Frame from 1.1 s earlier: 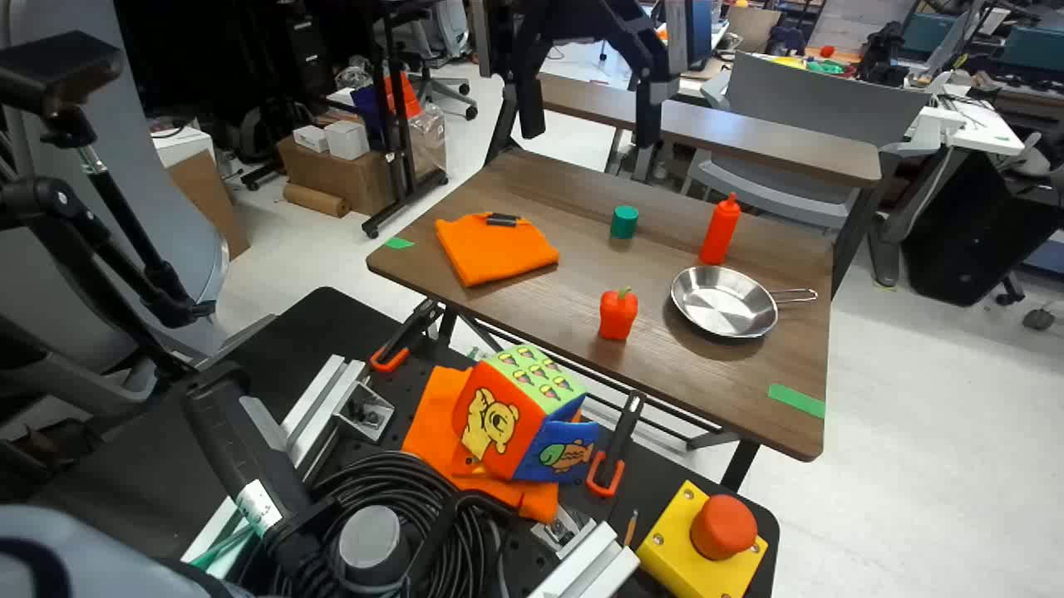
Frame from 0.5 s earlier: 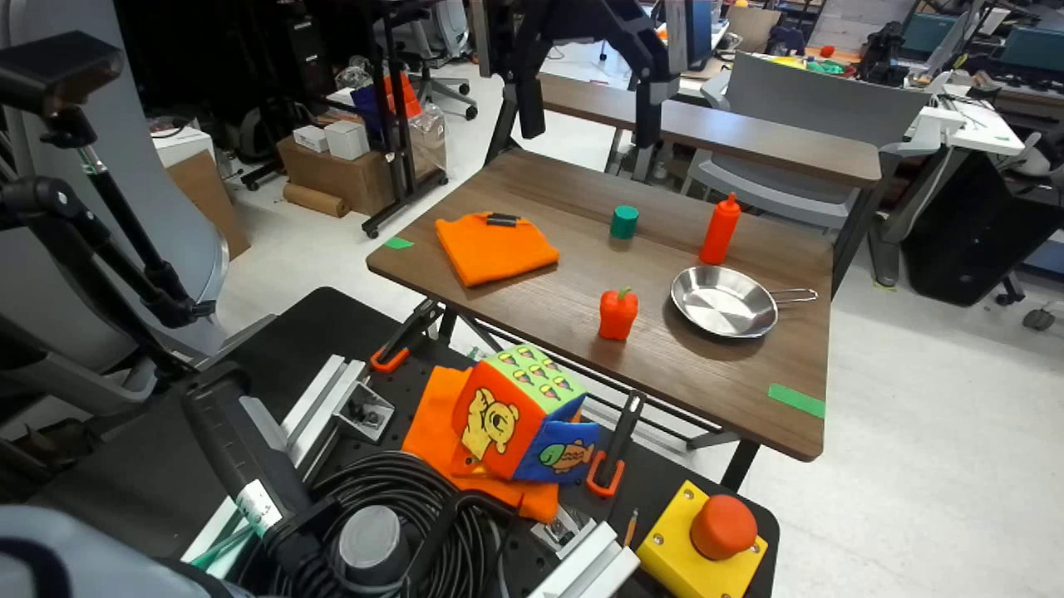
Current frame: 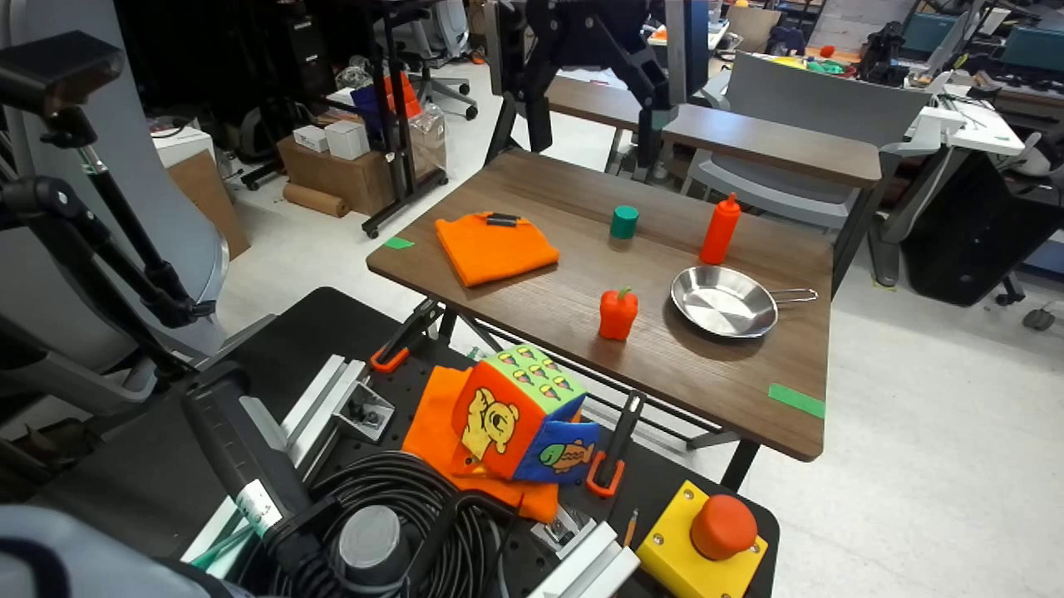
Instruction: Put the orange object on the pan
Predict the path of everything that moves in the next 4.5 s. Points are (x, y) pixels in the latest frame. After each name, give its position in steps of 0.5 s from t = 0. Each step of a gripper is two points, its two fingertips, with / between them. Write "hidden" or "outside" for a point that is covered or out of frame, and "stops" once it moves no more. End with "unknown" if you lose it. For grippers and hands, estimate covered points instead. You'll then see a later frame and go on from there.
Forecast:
orange toy bell pepper: (617, 314) (617, 314) (617, 314) (617, 314) (619, 316) (625, 311) (675, 283) (716, 270) (718, 284) (715, 290)
gripper: (648, 161)/(549, 150) (664, 230)/(579, 213) (668, 289)/(592, 273) (660, 312)/(593, 299) (636, 327)/(595, 319) (633, 329)/(603, 322) (682, 303)/(651, 295) (733, 285)/(700, 276) (729, 303)/(700, 294) (737, 310)/(696, 298)

